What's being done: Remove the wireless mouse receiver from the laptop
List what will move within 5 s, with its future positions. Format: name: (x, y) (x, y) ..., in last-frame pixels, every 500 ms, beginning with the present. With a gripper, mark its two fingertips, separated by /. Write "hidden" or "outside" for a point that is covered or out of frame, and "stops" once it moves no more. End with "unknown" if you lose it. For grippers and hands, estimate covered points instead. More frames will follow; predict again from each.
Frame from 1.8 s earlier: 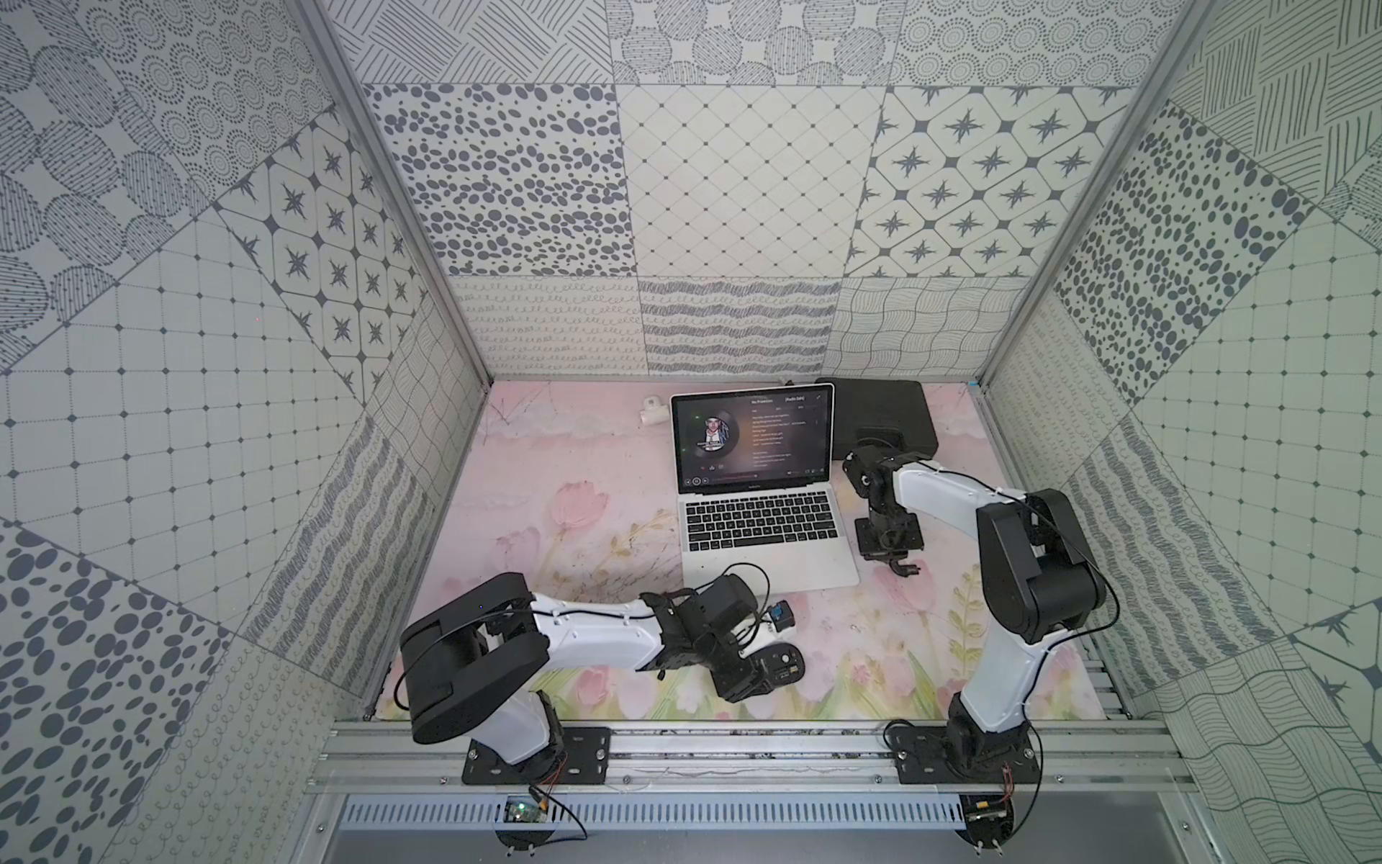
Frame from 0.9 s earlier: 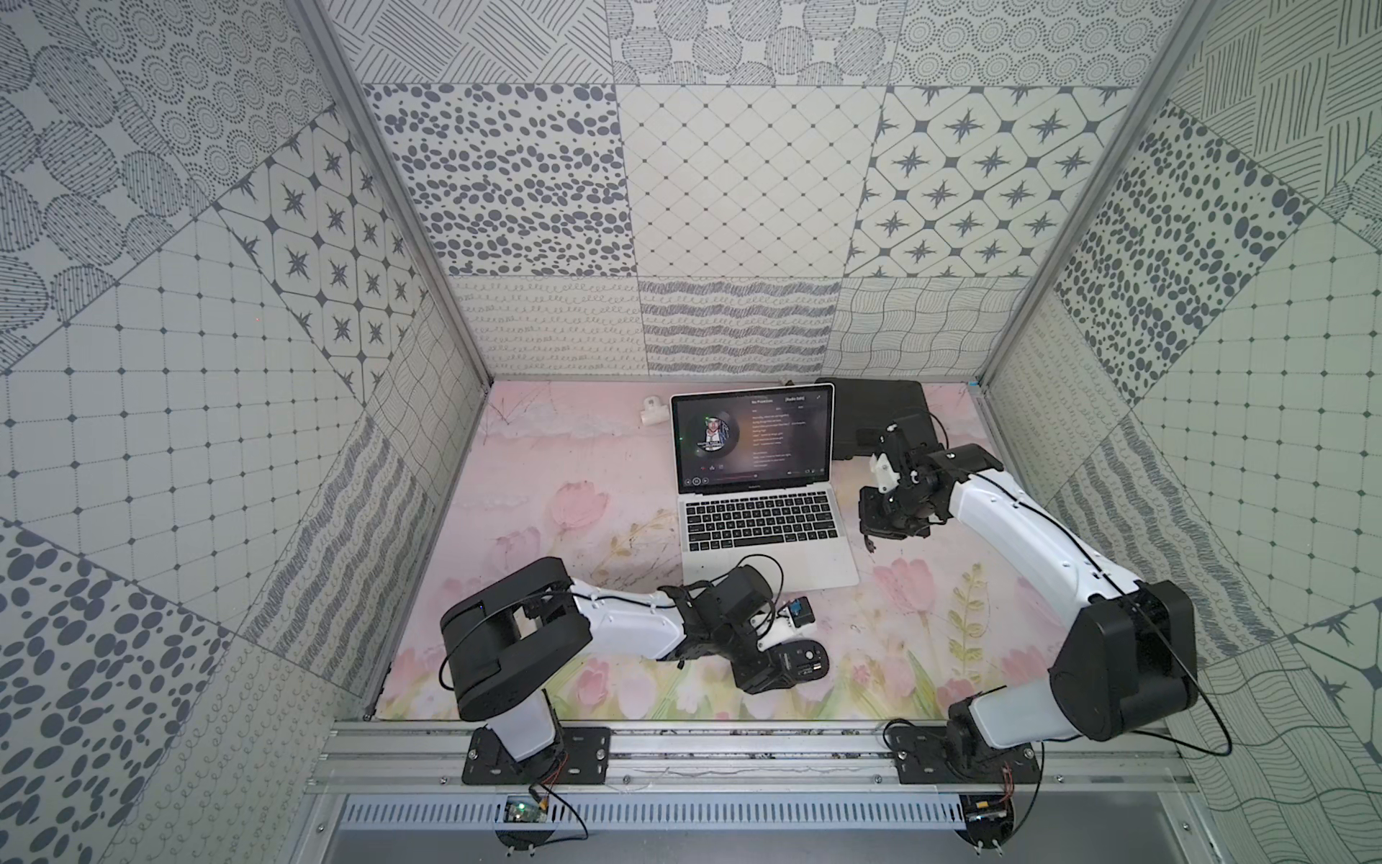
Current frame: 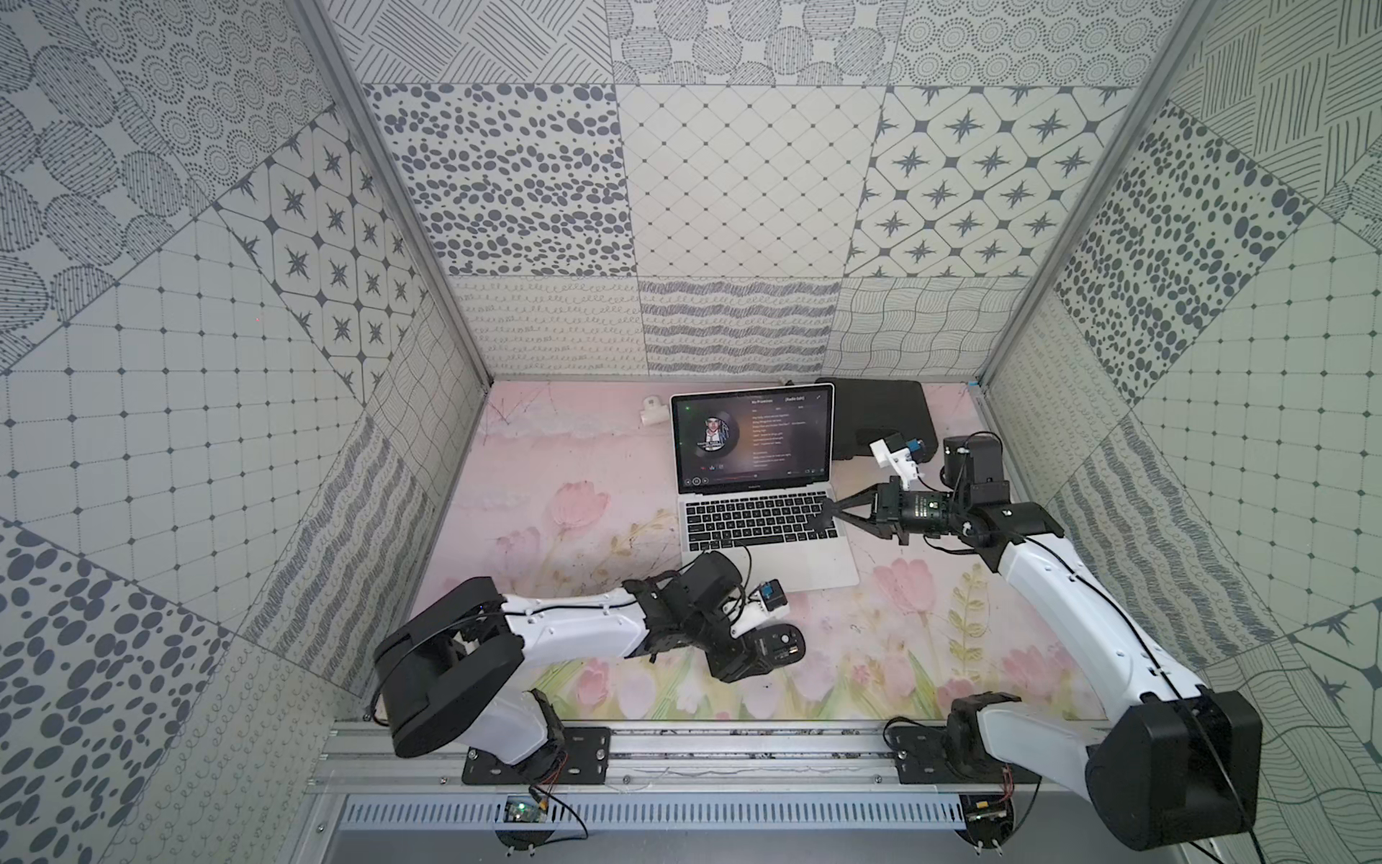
black wireless mouse: (771, 646) (762, 605) (762, 585) (726, 607) stops
black mouse battery cover: (823, 514) (812, 514) (797, 542) (777, 572) (758, 585) (750, 587) (742, 593) stops
left gripper: (771, 667)/(758, 631) (762, 629)/(749, 590) (760, 611)/(747, 568) (721, 631)/(715, 588) stops
right gripper: (827, 512)/(827, 505) (818, 510)/(818, 503) (805, 536)/(805, 529) (782, 572)/(782, 566) (764, 585)/(764, 579) (757, 587)/(757, 579) (758, 589)/(756, 583) (758, 593)/(756, 585) (758, 596)/(754, 583) (759, 593)/(755, 575) (760, 590)/(756, 569)

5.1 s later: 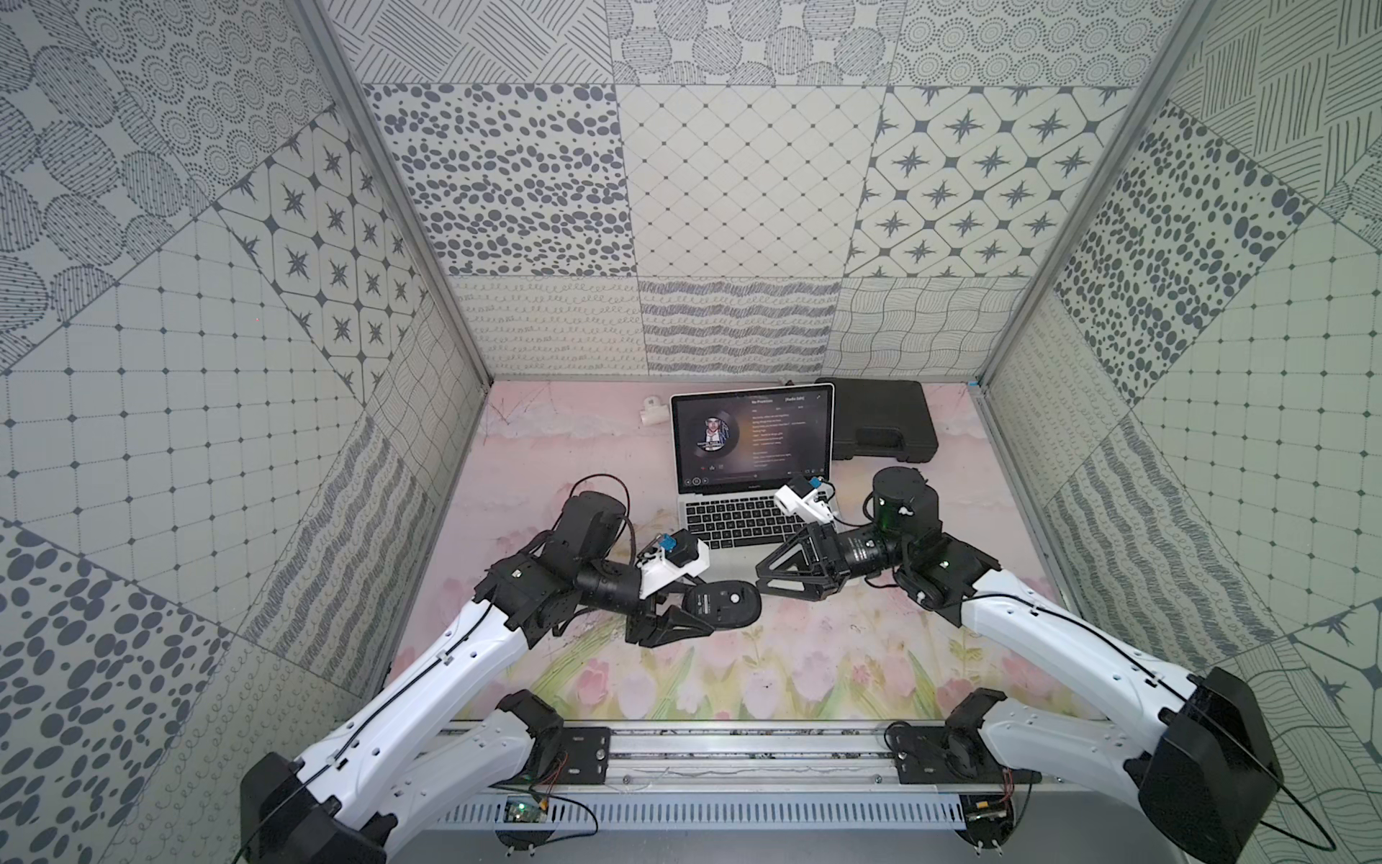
right gripper: (760, 590)/(756, 568) (764, 592)/(758, 570) (758, 609)/(751, 594) (749, 607)/(742, 594) (740, 609)/(732, 594) (733, 607)/(726, 593) (739, 598)/(732, 586) (754, 592)/(746, 581) (749, 603)/(743, 592) (743, 605)/(736, 592) (734, 603)/(728, 590)

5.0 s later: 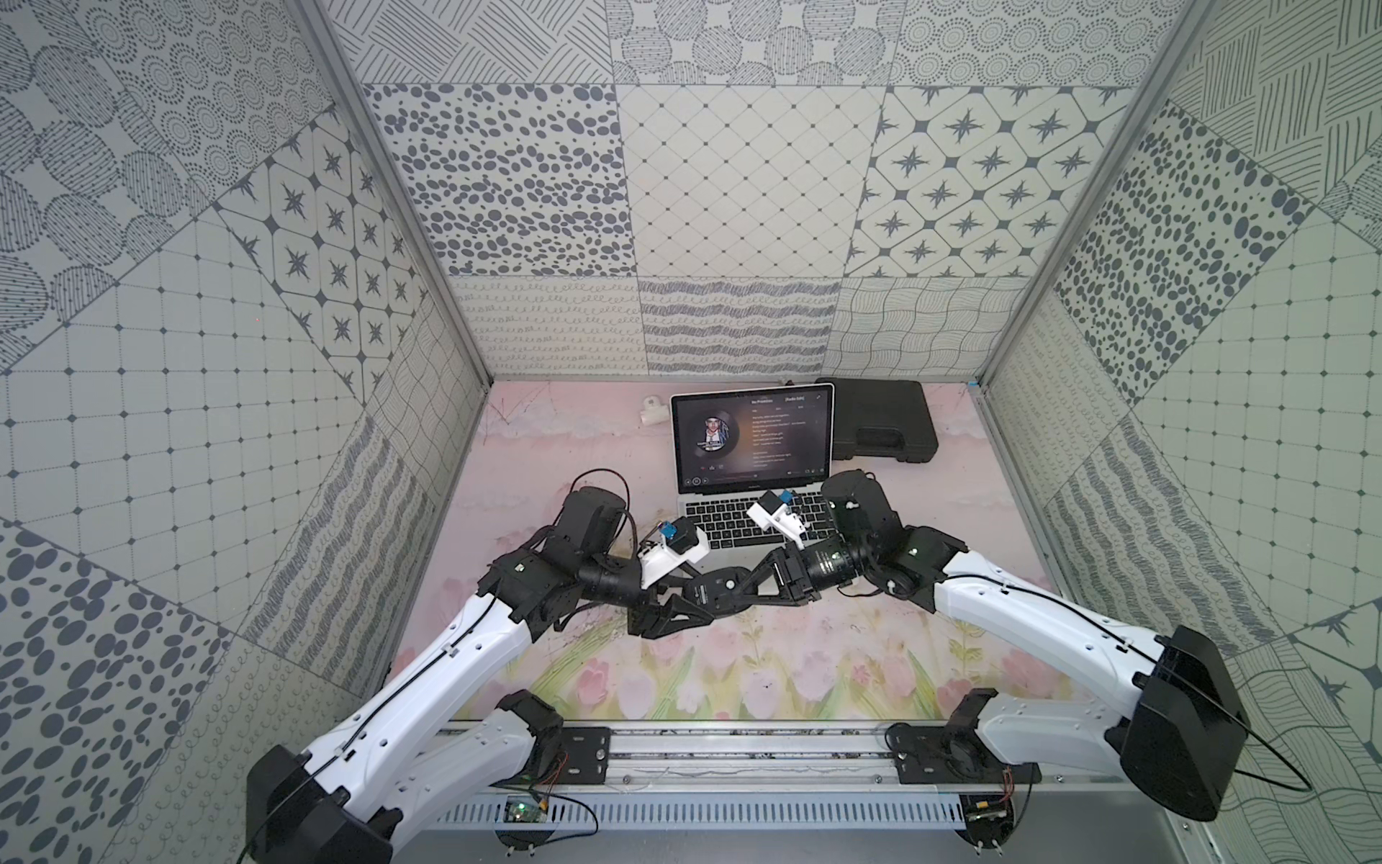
black wireless mouse: (721, 592) (721, 594) (718, 596) (714, 598) (713, 597) (713, 596) (713, 596) (706, 590) (747, 549) stops
black mouse battery cover: (739, 588) (739, 590) (735, 591) (732, 591) (731, 590) (730, 590) (730, 590) (726, 585) (767, 546) stops
left gripper: (713, 620)/(704, 577) (713, 620)/(704, 577) (710, 621)/(699, 578) (706, 625)/(695, 581) (705, 626)/(694, 583) (704, 626)/(693, 583) (704, 626)/(693, 583) (719, 618)/(704, 555) (721, 613)/(704, 549) (736, 588)/(726, 534) (745, 583)/(736, 534)
right gripper: (734, 603)/(728, 590) (732, 605)/(726, 592) (727, 605)/(721, 592) (722, 605)/(715, 592) (717, 606)/(709, 592) (715, 607)/(706, 592) (715, 607)/(706, 592) (706, 603)/(700, 581) (756, 562)/(751, 542) stops

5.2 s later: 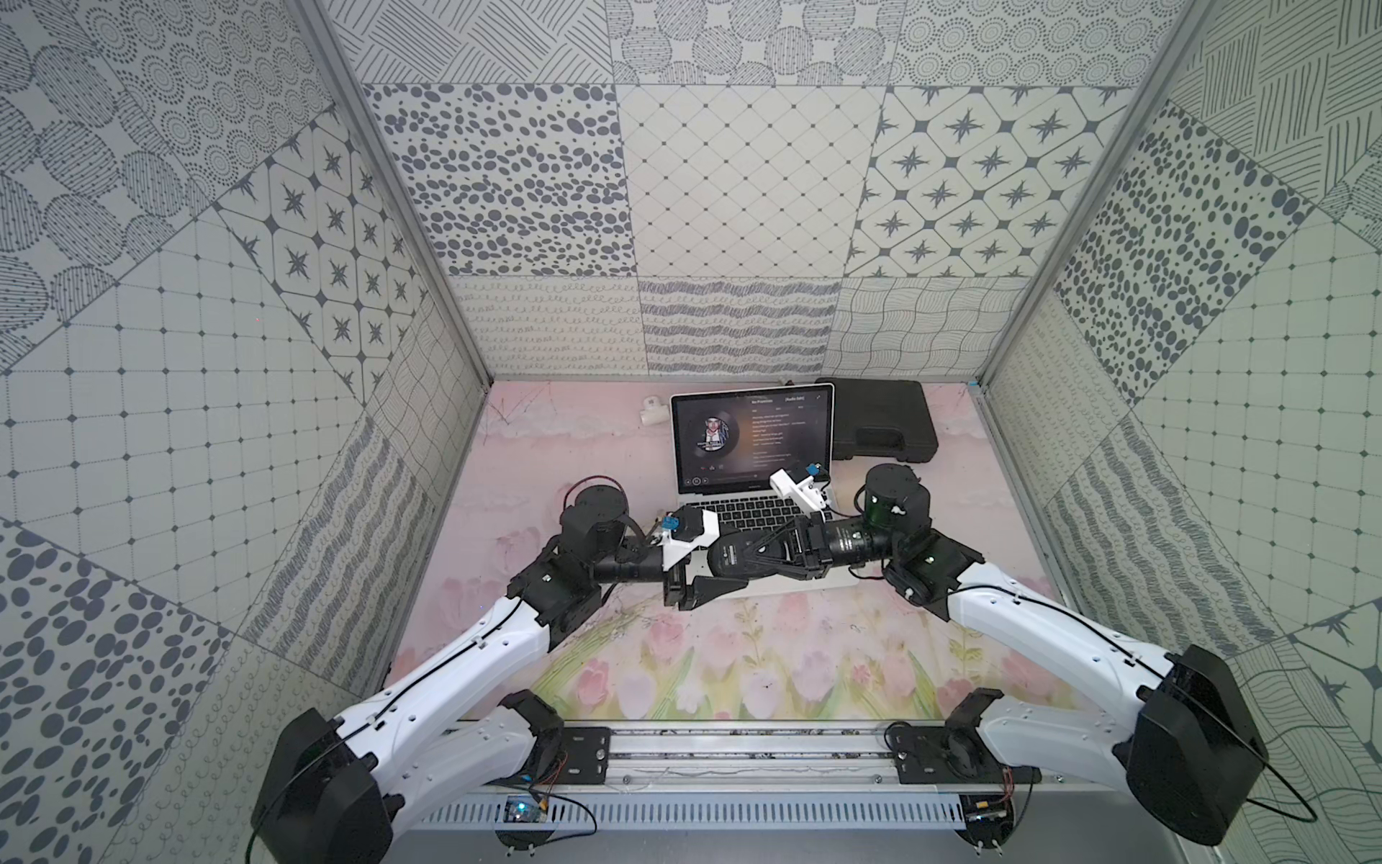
black mouse battery cover: (767, 553) (765, 552) (764, 557) (766, 561) (768, 563) (767, 566) (763, 569) (760, 573) (756, 577) (751, 577) (757, 566)

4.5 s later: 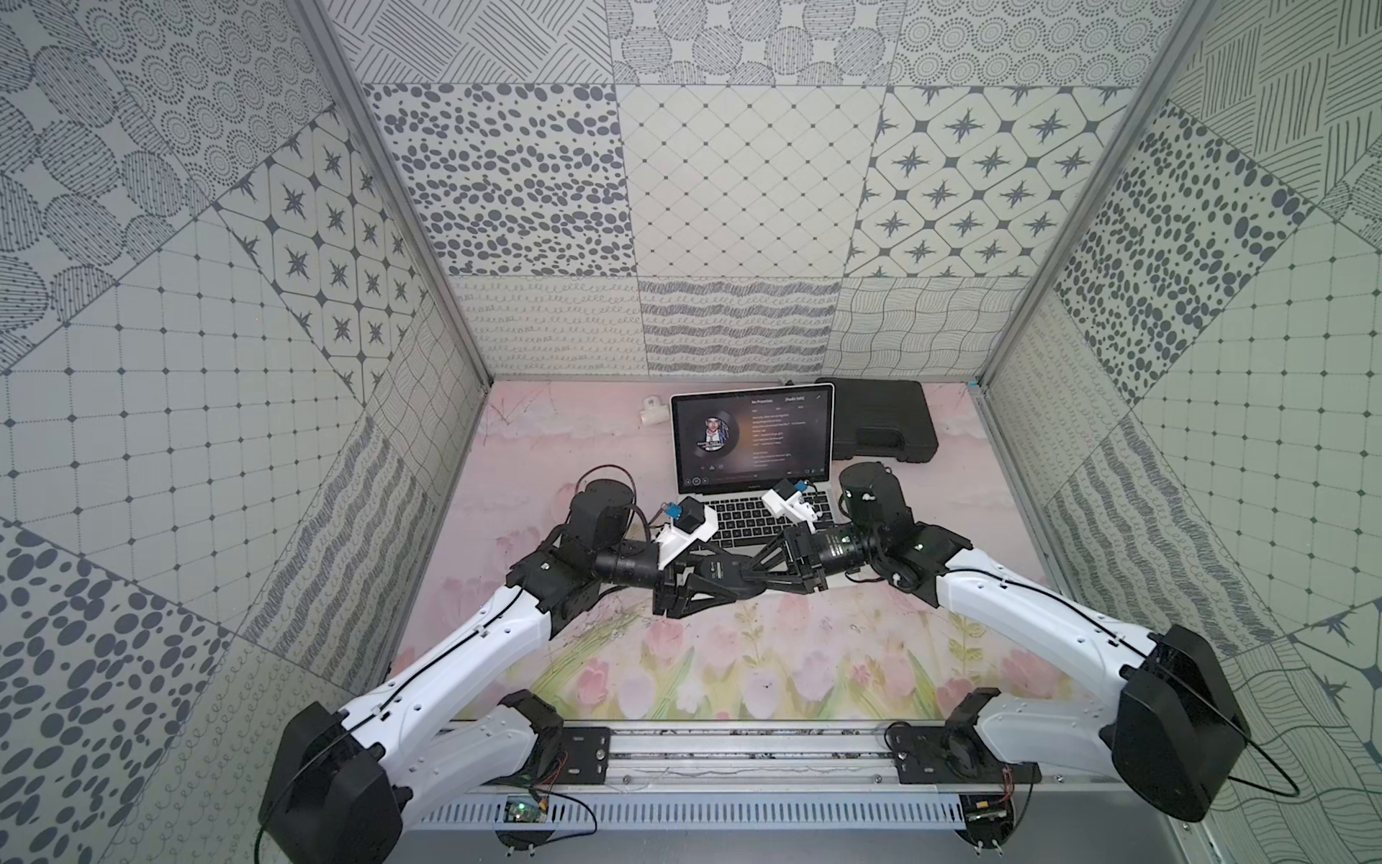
black wireless mouse: (732, 575) (738, 564) (740, 559) (739, 558) (740, 555) (799, 536) (877, 525) (874, 550) (886, 552) (903, 549) (903, 549)
left gripper: (739, 600)/(736, 553) (744, 590)/(739, 544) (746, 584)/(740, 539) (746, 582)/(739, 537) (748, 584)/(739, 532) (740, 570)/(718, 518) (713, 549)/(682, 533) (691, 543)/(666, 540) (667, 531)/(645, 531) (644, 518)/(625, 520) (633, 514)/(617, 518)
right gripper: (747, 579)/(743, 568) (744, 574)/(740, 561) (753, 563)/(749, 549) (763, 556)/(759, 544) (762, 564)/(758, 547) (805, 551)/(800, 528) (878, 547)/(868, 526) (873, 566)/(867, 543) (883, 556)/(879, 525) (897, 539)/(895, 500) (891, 532)/(891, 494)

